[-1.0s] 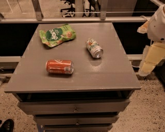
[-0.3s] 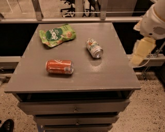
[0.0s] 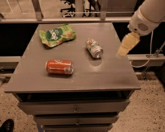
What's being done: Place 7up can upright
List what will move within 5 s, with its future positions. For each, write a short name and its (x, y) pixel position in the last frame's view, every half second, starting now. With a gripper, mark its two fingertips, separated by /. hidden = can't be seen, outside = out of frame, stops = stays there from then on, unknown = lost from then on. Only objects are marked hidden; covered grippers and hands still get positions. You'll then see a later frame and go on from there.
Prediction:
silver 7up can: (94, 48) (94, 48) (94, 48) (94, 48) (94, 48) (94, 48) (95, 48) (96, 47) (96, 45) (98, 38) (100, 31)
robot gripper with yellow fingers: (119, 56)/(129, 27) (103, 54)/(119, 28) (90, 51)/(110, 30) (85, 49)/(105, 31) (82, 47)/(104, 32) (83, 47)/(107, 36) (85, 48)/(106, 39) (86, 48)/(103, 41) (87, 46)/(100, 40) (88, 40)/(99, 33) (89, 32)/(97, 26)

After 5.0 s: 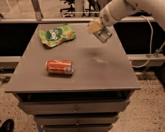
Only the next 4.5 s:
silver 7up can: (100, 31) (103, 31) (109, 33) (110, 39) (111, 45) (110, 48) (109, 49) stops
robot gripper with yellow fingers: (89, 32)/(97, 26) (92, 31)/(100, 24) (99, 33)/(106, 24) (102, 39)/(109, 30) (104, 45)/(111, 35) (103, 47)/(110, 38) (103, 47)/(111, 39) (104, 49)/(112, 39) (107, 56)/(115, 38) (116, 57)/(122, 34)

